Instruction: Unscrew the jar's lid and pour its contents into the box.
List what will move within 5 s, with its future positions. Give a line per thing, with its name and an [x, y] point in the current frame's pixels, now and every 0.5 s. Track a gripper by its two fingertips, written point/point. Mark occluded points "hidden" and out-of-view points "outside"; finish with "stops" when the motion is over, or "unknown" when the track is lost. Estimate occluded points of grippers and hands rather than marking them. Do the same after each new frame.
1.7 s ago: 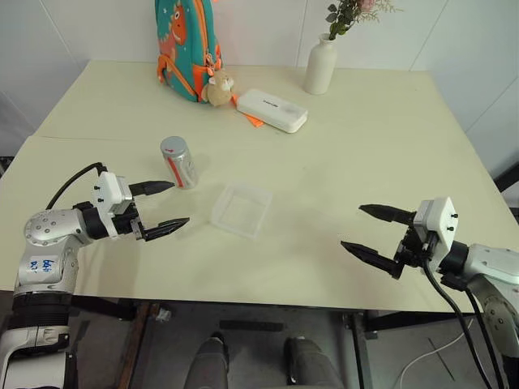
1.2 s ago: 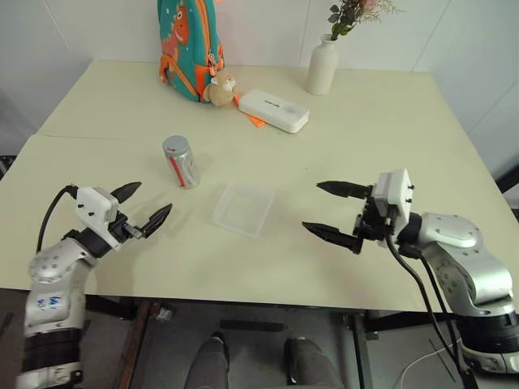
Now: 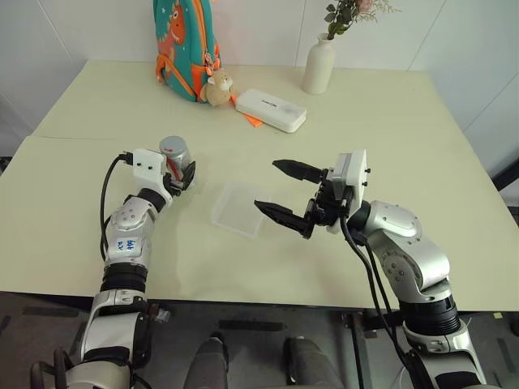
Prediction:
silver jar with red stripe: [180, 164] [190, 167] [200, 170] [223, 177] [233, 183] [237, 195] [242, 208] [245, 200] [249, 191] [255, 192] [257, 192]
gray lid with red arrow: [174, 146] [185, 147] [195, 149] [219, 156] [230, 163] [237, 174] [246, 187] [246, 178] [248, 168] [263, 169] [277, 171]
left gripper: [195, 161]/[165, 157] [206, 169]/[179, 160] [216, 177]/[193, 163] [233, 190]/[215, 169] [243, 196]/[226, 175] [249, 207]/[233, 184] [251, 222]/[240, 195] [256, 214]/[241, 188] [262, 204]/[243, 180] [265, 201]/[248, 176] [265, 198]/[252, 173]
right gripper: [254, 202]/[272, 163] [238, 189]/[259, 152] [223, 176]/[247, 141] [212, 176]/[237, 141] [211, 175]/[233, 145] [224, 186]/[232, 157] [236, 203]/[236, 161] [227, 188]/[232, 141] [213, 177]/[226, 132] [224, 181]/[236, 138] [248, 181]/[255, 141]

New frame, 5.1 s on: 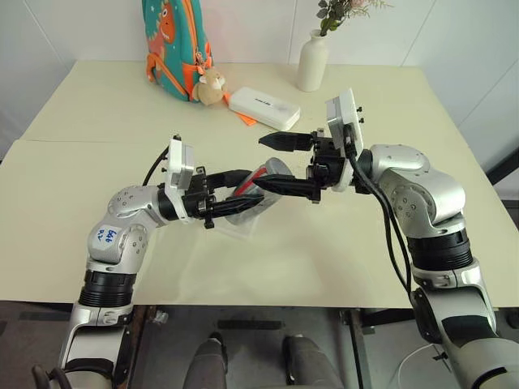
silver jar with red stripe: [257, 192] [247, 180] [246, 169] [246, 169] [244, 164] [241, 167] [240, 171] [239, 175] [238, 178] [239, 180] [242, 180]
gray lid with red arrow: [277, 171] [265, 159] [263, 146] [262, 146] [244, 140] [236, 144] [235, 149] [235, 152] [235, 156] [237, 156] [240, 156]
left gripper: [264, 197]/[252, 172] [253, 184]/[240, 160] [251, 172]/[237, 150] [253, 173]/[238, 151] [254, 172]/[236, 152] [254, 174]/[235, 158] [252, 179]/[234, 161] [250, 184]/[234, 165] [248, 190]/[234, 168] [250, 190]/[235, 168] [252, 190]/[237, 168]
right gripper: [251, 181]/[258, 141] [285, 139]/[300, 112] [284, 162]/[296, 144] [272, 166]/[278, 153] [263, 160]/[267, 151] [255, 154]/[259, 145] [244, 158]/[252, 142] [233, 164]/[244, 139] [221, 170]/[236, 135] [221, 167]/[238, 132] [220, 167]/[237, 129]

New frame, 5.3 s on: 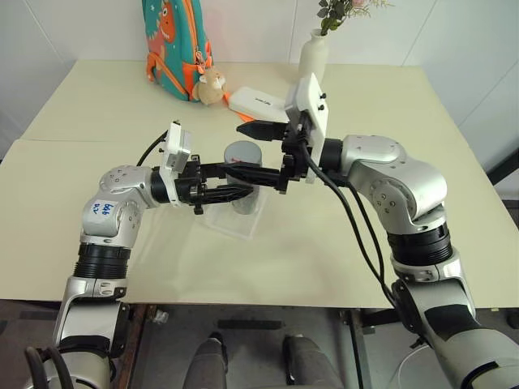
silver jar with red stripe: [244, 179] [244, 177] [246, 177] [249, 177] [251, 177] [256, 179] [259, 179] [260, 173] [259, 165] [260, 163] [259, 160]
gray lid with red arrow: [242, 156] [242, 153] [244, 154] [249, 153] [254, 153] [265, 156] [269, 153] [267, 146] [264, 138] [265, 136] [264, 132]
left gripper: [254, 189]/[239, 168] [254, 187]/[239, 166] [257, 188]/[242, 166] [259, 188]/[245, 166] [261, 187]/[246, 165] [262, 188]/[248, 165] [265, 186]/[251, 164] [266, 180]/[252, 158] [265, 171]/[251, 150] [266, 169]/[252, 148] [265, 167]/[251, 147]
right gripper: [221, 168]/[236, 129] [261, 165]/[272, 131] [227, 170]/[235, 128] [230, 167]/[238, 126] [247, 162]/[255, 123] [285, 152]/[292, 120] [243, 133]/[251, 95] [227, 142]/[240, 104] [235, 150]/[248, 114] [243, 146]/[255, 113] [270, 144]/[280, 115]

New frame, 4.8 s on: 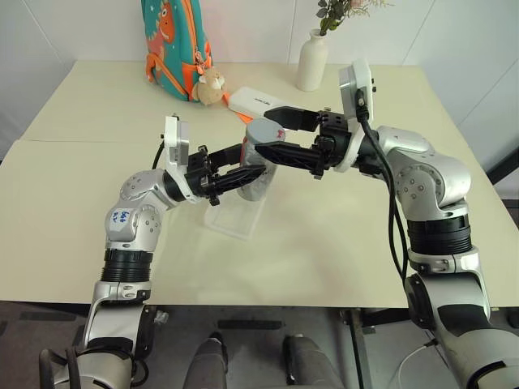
right gripper: [254, 147]/[264, 113] [294, 140]/[306, 117] [276, 133]/[284, 101] [235, 143]/[246, 108] [243, 142]/[254, 107] [259, 144]/[268, 110] [270, 144]/[278, 112] [281, 149]/[287, 119] [267, 141]/[273, 108] [249, 142]/[257, 110] [245, 138]/[252, 113]

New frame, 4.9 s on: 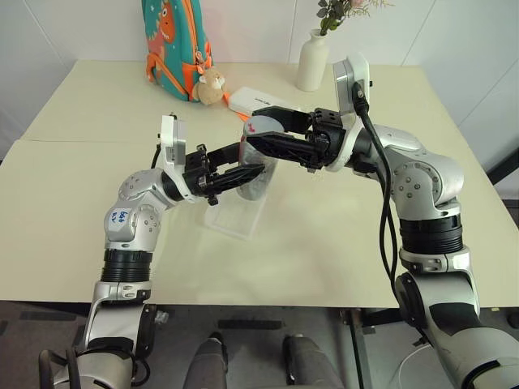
silver jar with red stripe: [259, 160] [257, 159] [254, 167] [238, 158] [225, 151] [195, 154] [176, 158] [191, 152] [211, 156] [223, 154] [215, 146]
gray lid with red arrow: [264, 130] [262, 129] [299, 99] [355, 172] [363, 210] [362, 214] stops
left gripper: [265, 166]/[251, 146] [264, 165]/[249, 145] [261, 173]/[246, 154] [246, 164]/[229, 145] [233, 155]/[214, 137] [205, 159]/[185, 140] [187, 160]/[170, 148] [202, 147]/[193, 160] [223, 157]/[215, 168] [237, 161]/[226, 162] [228, 148]/[220, 159]
right gripper: [246, 139]/[252, 113] [244, 136]/[250, 113] [280, 104]/[290, 86] [338, 173]/[356, 161] [348, 200]/[372, 187] [315, 204]/[334, 175] [293, 206]/[307, 167] [296, 209]/[311, 174] [295, 209]/[312, 177] [291, 206]/[310, 176] [290, 206]/[309, 176]

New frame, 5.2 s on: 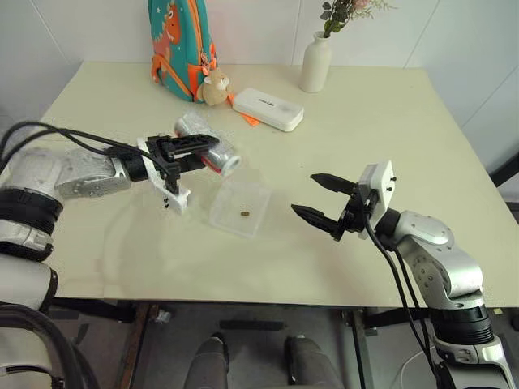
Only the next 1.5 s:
silver jar with red stripe: [208, 144] [123, 130] [108, 154] [102, 174]
left gripper: [220, 141]/[214, 160] [132, 123]/[107, 123] [116, 146]/[88, 152] [123, 172]/[89, 171]

